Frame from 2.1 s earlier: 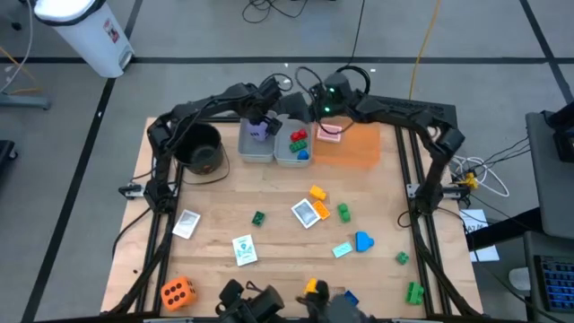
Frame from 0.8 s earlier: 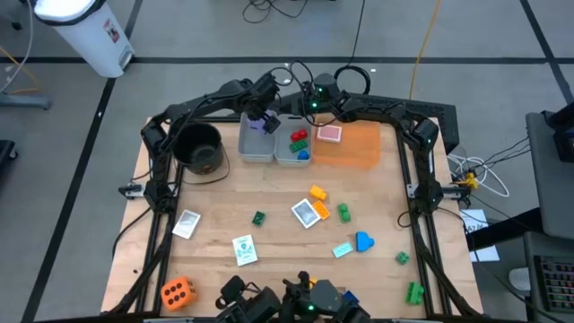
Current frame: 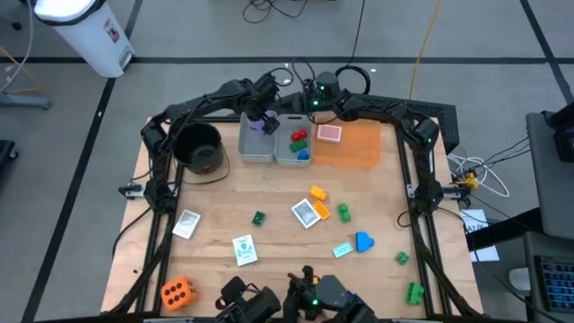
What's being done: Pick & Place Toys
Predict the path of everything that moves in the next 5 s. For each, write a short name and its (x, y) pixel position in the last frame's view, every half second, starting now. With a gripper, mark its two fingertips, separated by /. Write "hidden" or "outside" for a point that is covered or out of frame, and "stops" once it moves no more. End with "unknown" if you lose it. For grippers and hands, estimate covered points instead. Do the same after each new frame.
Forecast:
robot's right gripper: (281, 105)/(281, 105) (281, 103)/(281, 103) (271, 112)/(271, 112) (270, 117)/(270, 117) (270, 120)/(270, 120) (270, 120)/(270, 120) (277, 112)/(277, 112) (287, 110)/(287, 110) stops

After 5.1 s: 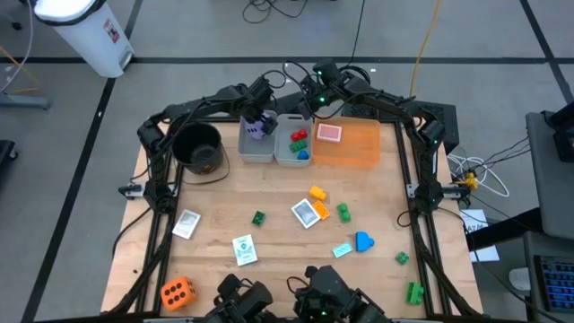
purple die: (256, 127) (256, 124) (256, 121) (256, 118) (257, 104) (255, 110) (259, 111) (258, 114) (258, 120) (259, 127) (254, 137)
robot's left gripper: (254, 115)/(269, 126) (258, 116)/(273, 127) (254, 112)/(269, 124) (251, 107)/(267, 119) (249, 97)/(263, 112) (248, 99)/(261, 119) (254, 100)/(265, 122) (254, 102)/(264, 124) (256, 101)/(266, 122) (257, 99)/(268, 119) (248, 100)/(262, 116)
robot's right gripper: (289, 112)/(289, 112) (290, 113)/(290, 113) (290, 113)/(290, 113) (289, 114)/(289, 114) (283, 111)/(283, 111) (277, 102)/(278, 107) (267, 111)/(269, 114) (261, 118)/(265, 122) (259, 118)/(265, 122) (264, 117)/(269, 119) (268, 112)/(271, 114)

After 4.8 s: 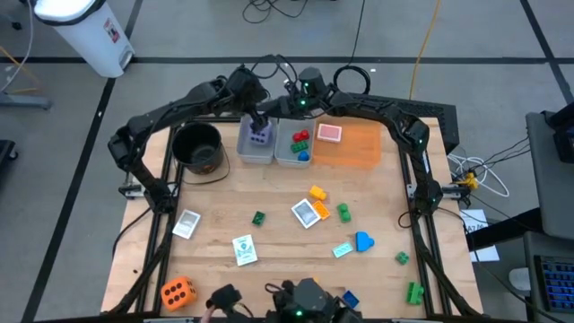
robot's left gripper: (255, 97)/(267, 116) (246, 110)/(258, 123) (251, 121)/(260, 133) (251, 141)/(259, 152) (247, 144)/(255, 153) (250, 147)/(255, 153) (250, 145)/(255, 151) (260, 135)/(266, 140) (260, 131)/(266, 136) (259, 123)/(264, 128) (256, 116)/(262, 121)
robot's right gripper: (265, 114)/(270, 115) (269, 116)/(271, 116) (282, 120)/(284, 115) (285, 125)/(289, 119) (300, 110)/(306, 105) (313, 112)/(319, 108) stops

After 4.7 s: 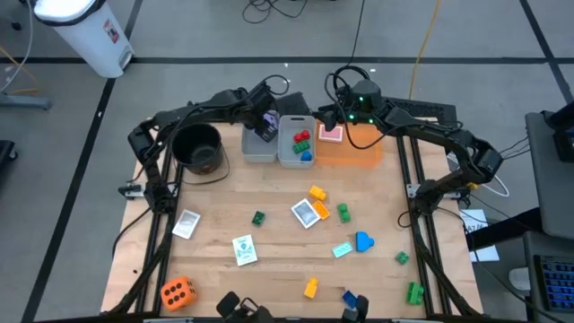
robot's left gripper: (258, 123)/(264, 128) (251, 113)/(258, 118) (253, 110)/(259, 113) (261, 115)/(267, 118) (266, 111)/(272, 115) (261, 87)/(267, 89) (257, 118)/(259, 121) (248, 174)/(249, 180) (239, 181)/(239, 189) (238, 169)/(240, 177) (245, 175)/(248, 183)
robot's right gripper: (312, 113)/(317, 109) (311, 115)/(316, 111) (311, 115)/(316, 111) (311, 115)/(316, 111) (311, 115)/(316, 111) (312, 118)/(316, 113) (312, 134)/(314, 128) (299, 157)/(301, 149) (300, 182)/(304, 171) (310, 183)/(315, 171) (312, 193)/(319, 178)

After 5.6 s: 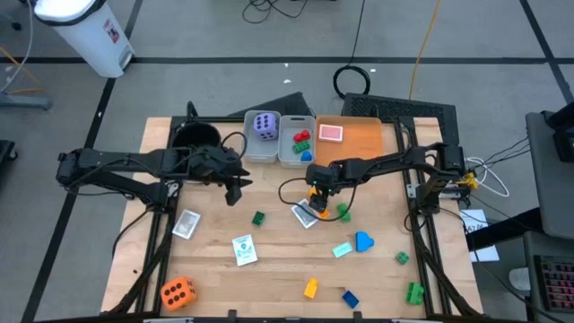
yellow toy block: (317, 193) (317, 193) (314, 190) (306, 182) (295, 168) (285, 165) (283, 169) (283, 172) (284, 173) stops
robot's left gripper: (250, 174)/(253, 182) (250, 174)/(253, 182) (250, 174)/(253, 181) (250, 174)/(253, 181) (255, 161)/(258, 169) (264, 150)/(266, 159) (277, 159)/(276, 172) (278, 161)/(276, 176) (281, 168)/(277, 185) stops
robot's right gripper: (313, 199)/(320, 186) (313, 194)/(319, 185) (313, 193)/(317, 187) (306, 188)/(310, 183) (290, 171)/(295, 165) (283, 167)/(285, 162) (283, 171)/(285, 165) (283, 175)/(283, 170) stops

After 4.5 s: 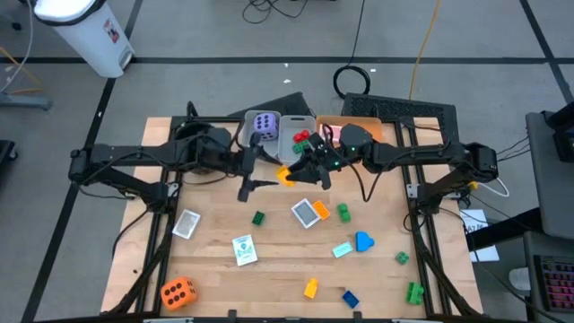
yellow toy block: (285, 176) (287, 174) (288, 175) (289, 176) (290, 175) (290, 173) (287, 165) (281, 154) (275, 143) (281, 141) (286, 140)
robot's left gripper: (283, 165)/(279, 184) (283, 166)/(279, 185) (286, 166)/(282, 185) (287, 174)/(285, 184) (287, 174)/(286, 179) (287, 176)/(287, 177) (287, 174)/(287, 175) (282, 160)/(282, 161) (272, 147)/(272, 147) (276, 146)/(276, 146) (283, 141)/(283, 141)
robot's right gripper: (287, 177)/(285, 172) (287, 174)/(285, 169) (289, 173)/(286, 170) (289, 174)/(286, 170) (289, 174)/(286, 170) (288, 173)/(286, 169) (290, 164)/(286, 159) (293, 148)/(287, 142) (294, 132)/(291, 120) (296, 138)/(298, 122) (293, 145)/(296, 127)

